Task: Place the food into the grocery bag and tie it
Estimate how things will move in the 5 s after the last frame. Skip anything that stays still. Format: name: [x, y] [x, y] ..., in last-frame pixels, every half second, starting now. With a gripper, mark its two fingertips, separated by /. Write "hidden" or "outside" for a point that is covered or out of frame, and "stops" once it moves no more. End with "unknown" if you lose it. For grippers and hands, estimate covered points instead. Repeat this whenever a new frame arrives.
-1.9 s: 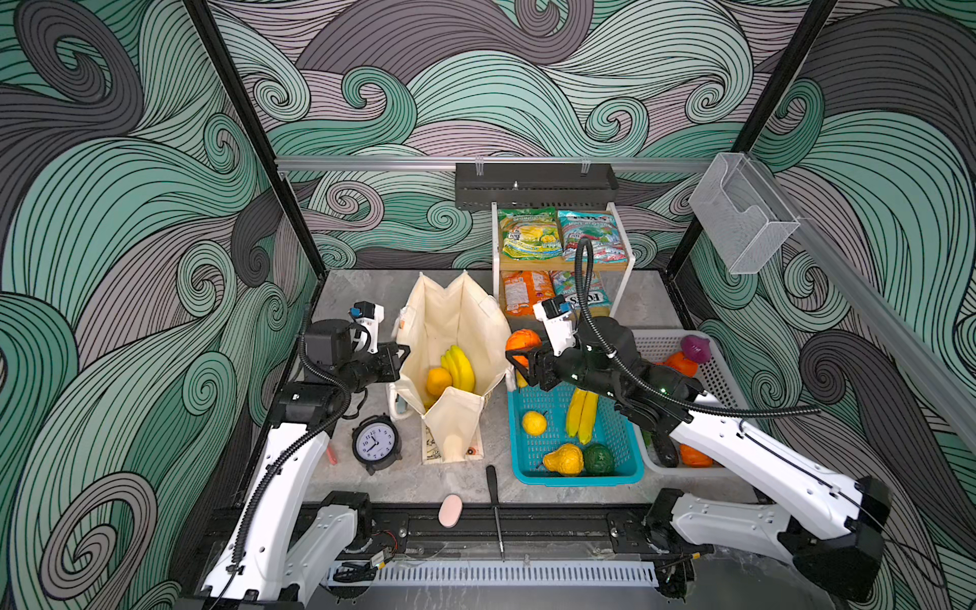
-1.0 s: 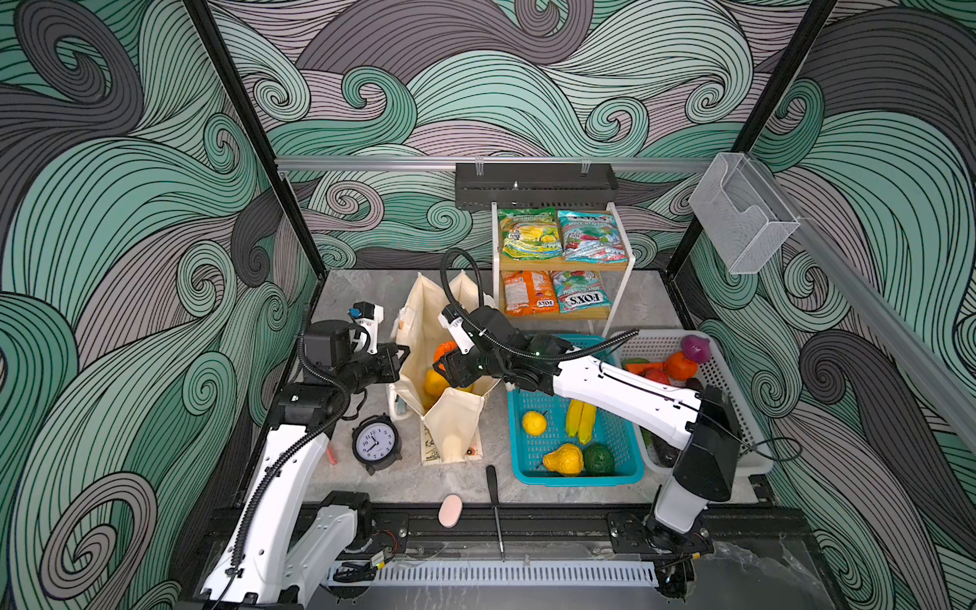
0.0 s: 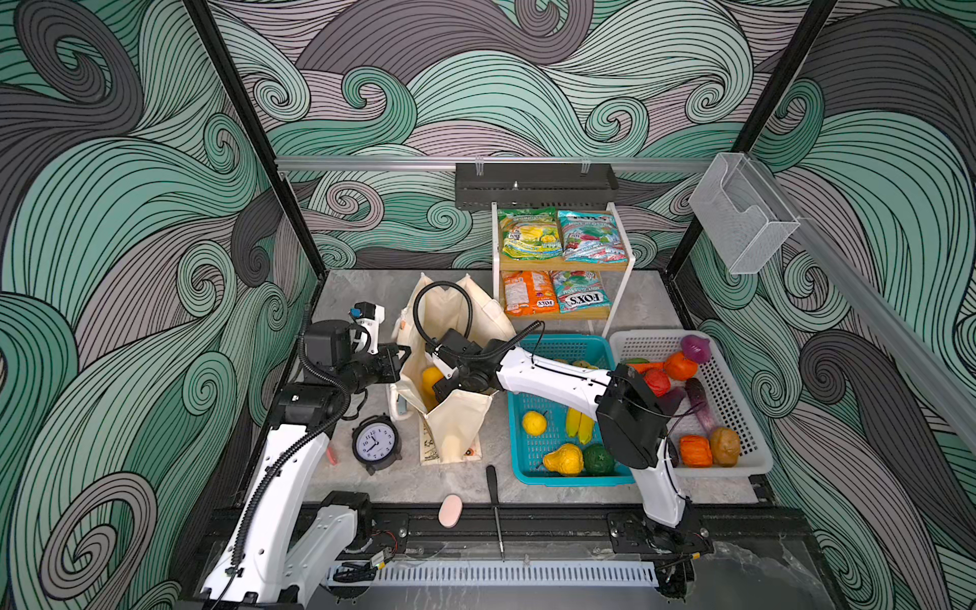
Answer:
yellow-orange round fruit: [433, 380] [432, 376] [432, 373] [431, 369] [429, 365] [432, 360] [441, 352] [438, 358] [433, 367] stops
yellow banana bunch: hidden hidden [462, 372] [460, 370] [457, 368] [460, 363] [469, 354] [466, 358] [460, 366] stops
robot's left gripper: [408, 350]/[409, 350] [408, 350]/[409, 350] [408, 350]/[409, 350] [408, 350]/[409, 350] [408, 349]/[409, 349] [387, 340]/[388, 340] [374, 332]/[374, 332] [392, 337]/[393, 337] [397, 343]/[398, 343] stops
robot's right gripper: [440, 399]/[458, 384] [433, 401]/[454, 384] [425, 385]/[455, 361] [470, 348]/[506, 326] [496, 350]/[504, 347] [514, 341]/[515, 340] [532, 333]/[533, 333] [501, 337]/[502, 336] [483, 345]/[501, 337] [522, 305]/[560, 294] [538, 265]/[572, 263]

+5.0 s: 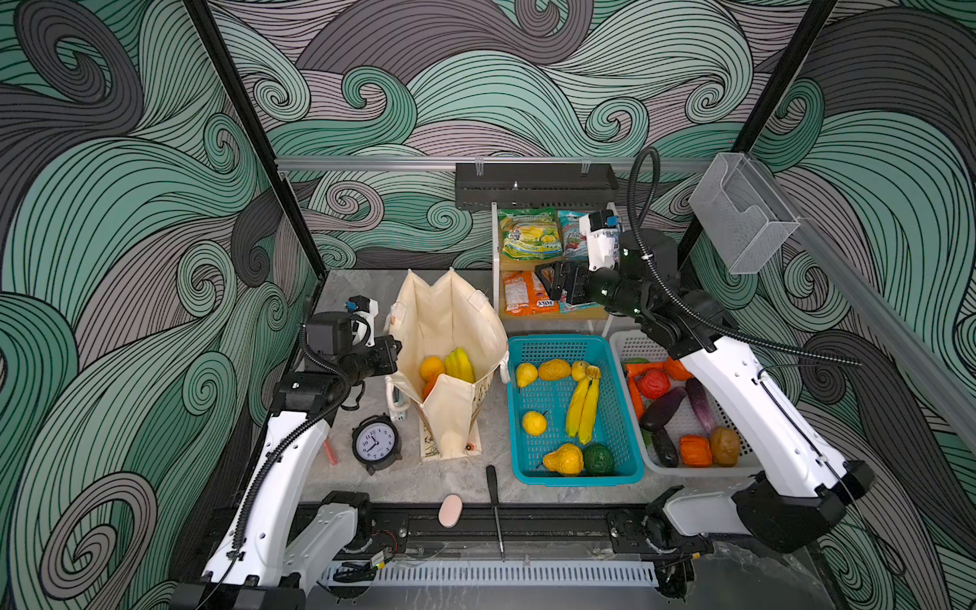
green and yellow snack packet: [529, 235] [529, 235] [529, 235] [529, 235] [528, 235] [526, 233] [529, 228] [522, 232] [502, 250] [454, 301] [429, 330]
robot's right gripper: [537, 269]/[571, 266] [542, 237]/[564, 237] [549, 243]/[562, 243] [548, 241]/[562, 240] [544, 245]/[560, 245] [546, 243]/[547, 243] [542, 221]/[543, 221] [530, 217]/[531, 217] [515, 229]/[516, 229] [461, 290]/[462, 289] [429, 312]/[430, 312]

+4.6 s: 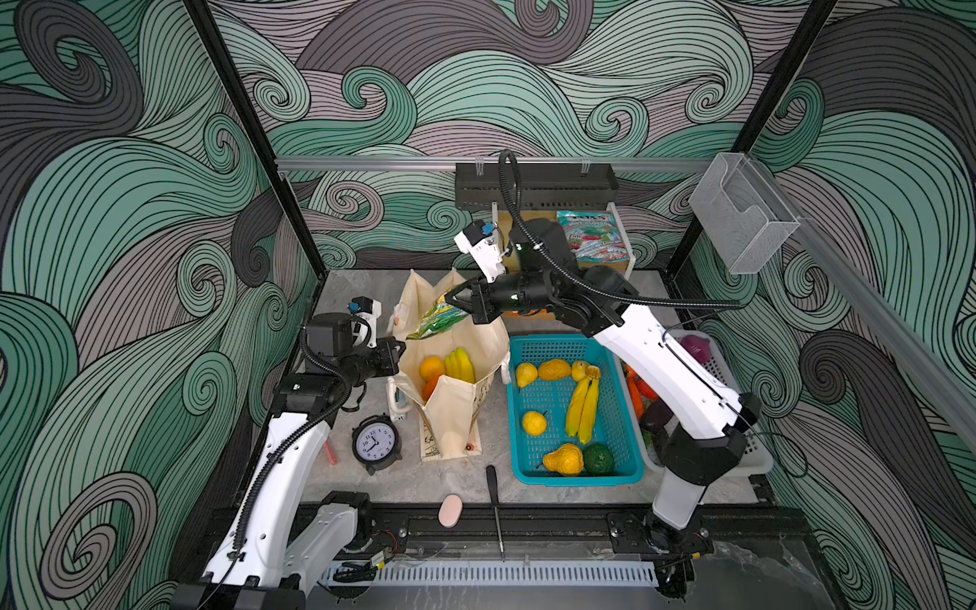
green and yellow snack packet: [441, 316] [429, 333] [432, 342] [438, 346] stops
robot's right gripper: [447, 298]/[448, 297] [429, 315]/[430, 314] [426, 327]/[427, 327] [445, 337]/[446, 336] [448, 339]/[459, 328] [436, 326]/[469, 301] [480, 301]/[518, 279] [568, 267]/[609, 261] [574, 246]/[612, 246] [571, 239]/[611, 238] [560, 237]/[596, 236]

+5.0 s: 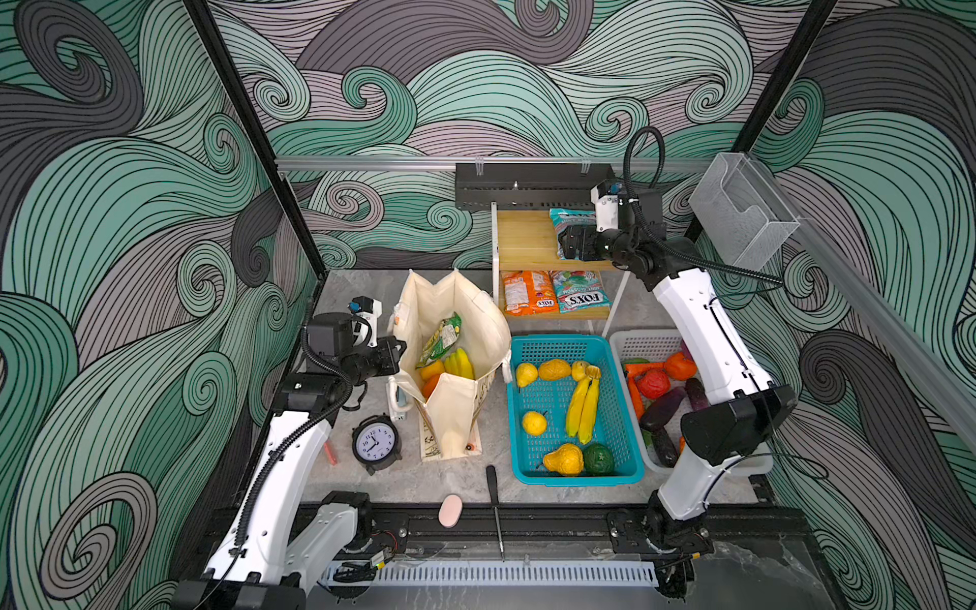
teal and red snack packet: [581, 235] [573, 233] [572, 233] [572, 233] [572, 233] [571, 233] [571, 235] [566, 253] [534, 286] [481, 320] [435, 351]
robot's right gripper: [560, 237]/[596, 236] [544, 232]/[580, 230] [601, 241]/[641, 246] [588, 257]/[612, 264] [585, 256]/[602, 262] [589, 251]/[593, 252] [587, 248]/[588, 248] [580, 244]/[581, 245] [550, 267]/[551, 267] [484, 299]/[485, 298] [437, 334]/[438, 334]

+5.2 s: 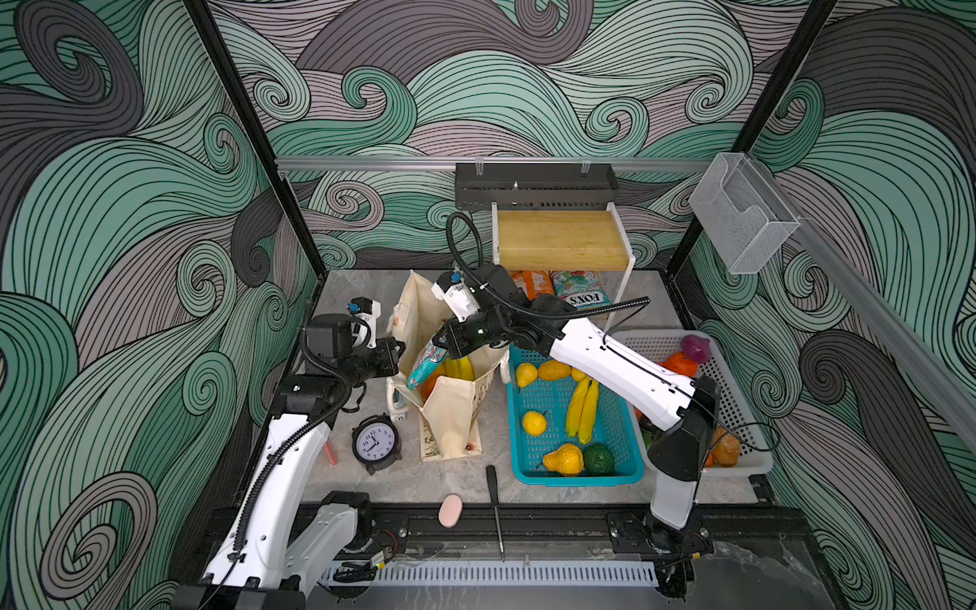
teal and red snack packet: [429, 360] [432, 369] [451, 361] [453, 359] [454, 358] [454, 358] [452, 358] [454, 355] [462, 360] stops
robot's left gripper: [403, 346]/[404, 346] [403, 347]/[404, 347] [403, 347]/[404, 346] [403, 347]/[404, 346] [403, 347]/[404, 346] [403, 347]/[404, 346] [389, 328]/[390, 328] [394, 327]/[395, 327] [399, 336]/[400, 335] stops
robot's right gripper: [433, 342]/[434, 342] [430, 354]/[431, 353] [450, 369]/[451, 368] [460, 373]/[477, 359] [476, 342]/[513, 320] [493, 339]/[494, 339] [501, 325]/[502, 325] [499, 327]/[501, 327] [495, 331]/[496, 330] [491, 331]/[518, 322] [574, 316]/[618, 315]

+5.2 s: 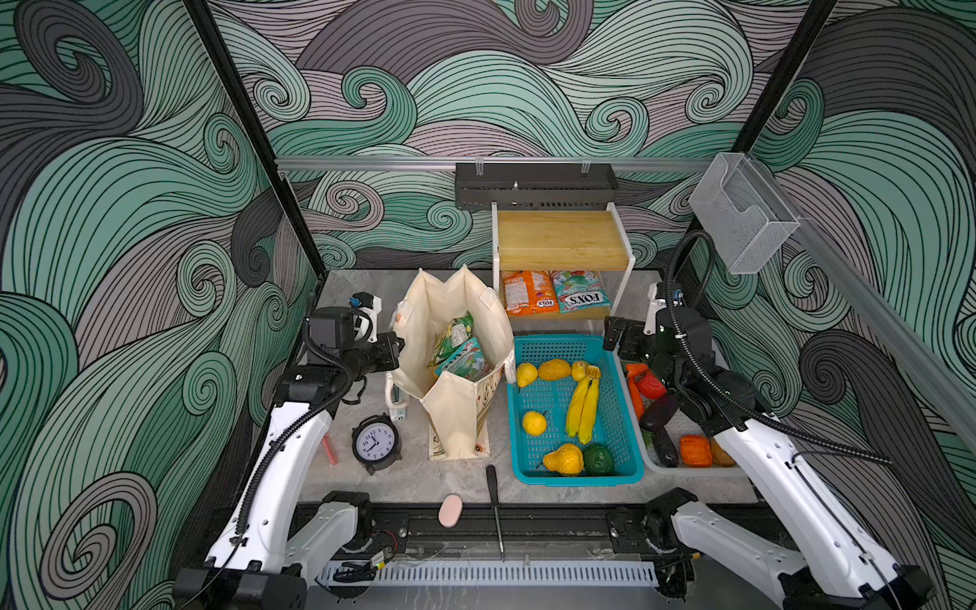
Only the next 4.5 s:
purple onion: hidden hidden hidden hidden hidden [686, 348] [678, 349] [667, 356] [658, 357] [656, 358]
robot's right gripper: [607, 319]/[652, 326] [656, 322]/[701, 337] [675, 321]/[718, 336] [675, 325]/[714, 341] [672, 326]/[710, 342] [672, 327]/[707, 343] [674, 330]/[699, 342] [669, 334]/[689, 345] [652, 338]/[679, 354] [646, 344]/[673, 361]

